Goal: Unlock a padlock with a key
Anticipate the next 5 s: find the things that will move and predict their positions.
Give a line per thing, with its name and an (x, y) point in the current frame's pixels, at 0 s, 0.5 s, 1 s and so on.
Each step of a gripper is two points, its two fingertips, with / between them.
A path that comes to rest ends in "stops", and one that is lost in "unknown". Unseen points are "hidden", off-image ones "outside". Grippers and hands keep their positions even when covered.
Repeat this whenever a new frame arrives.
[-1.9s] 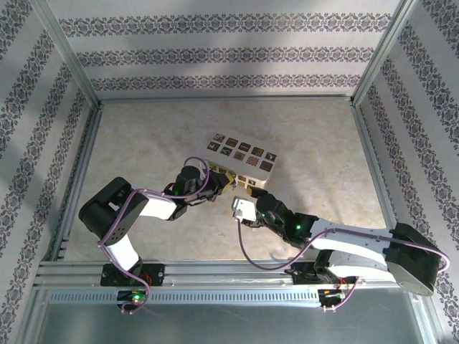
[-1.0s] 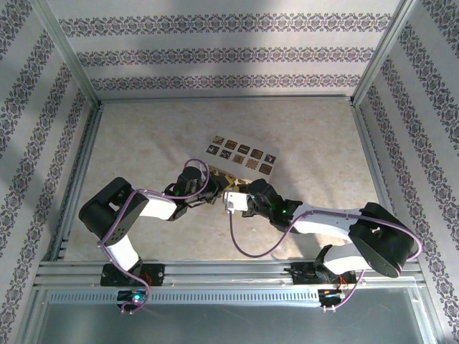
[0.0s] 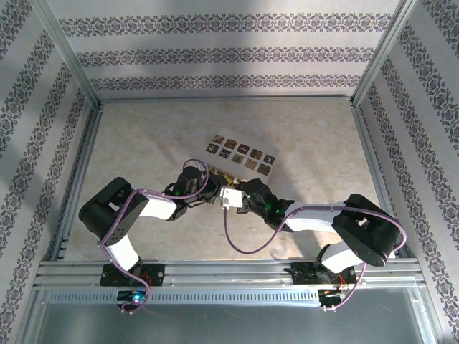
robot's left gripper: (231, 182)/(231, 181) (230, 181)/(231, 180) (228, 179)/(228, 178) (229, 182)/(230, 182) (229, 188)/(230, 188) (233, 195)/(235, 194) (213, 189)/(225, 184) (193, 158)/(206, 152) (203, 169)/(215, 164) (199, 175)/(211, 170) (208, 164)/(217, 160)
robot's right gripper: (231, 188)/(231, 188) (230, 186)/(230, 186) (229, 184)/(229, 184) (227, 186)/(232, 184) (247, 182)/(259, 178) (257, 189)/(272, 190) (256, 181)/(274, 185) (254, 175)/(272, 181) (247, 162)/(266, 166) (256, 153)/(275, 155) (250, 197)/(261, 196)

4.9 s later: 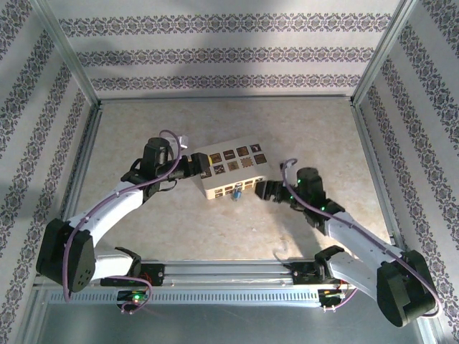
small blue padlock: (237, 193) (237, 193) (237, 193) (236, 192) (236, 191) (235, 191) (237, 191) (242, 189) (246, 187) (253, 183) (261, 188)
small silver key: (235, 199) (235, 199) (235, 199) (234, 199) (233, 198) (231, 196) (232, 196) (238, 194) (243, 192) (252, 188) (260, 197)
robot's left gripper: (201, 164)/(212, 160) (219, 161)/(229, 158) (221, 165)/(230, 162) (222, 164)/(230, 161) (222, 164)/(230, 161) (221, 164)/(230, 161) (220, 165)/(228, 162) (221, 166)/(230, 164) (223, 167)/(232, 165) (223, 167)/(232, 166) (209, 162)/(221, 159)
robot's right gripper: (254, 184)/(266, 184) (240, 204)/(251, 204) (237, 195)/(246, 194) (232, 190)/(238, 189) (235, 194)/(239, 194) (237, 193)/(238, 193) (239, 192)/(239, 192) (243, 188)/(243, 188) (247, 185)/(247, 185) (255, 178)/(255, 178) (262, 183)/(262, 183)

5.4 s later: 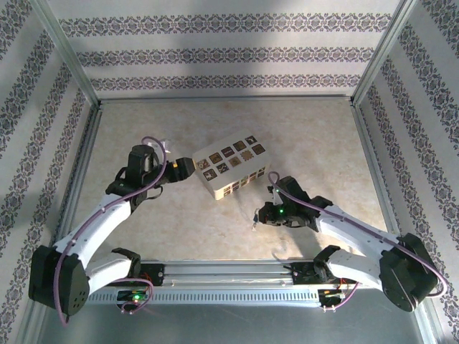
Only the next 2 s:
robot's left gripper: (181, 166)/(194, 162) (160, 169)/(179, 164) (119, 161)/(145, 152) (116, 170)/(142, 163) (134, 166)/(159, 165)
robot's right gripper: (258, 217)/(258, 217) (264, 207)/(273, 209) (298, 167)/(322, 170) (296, 163)/(320, 163) (295, 156)/(319, 155)

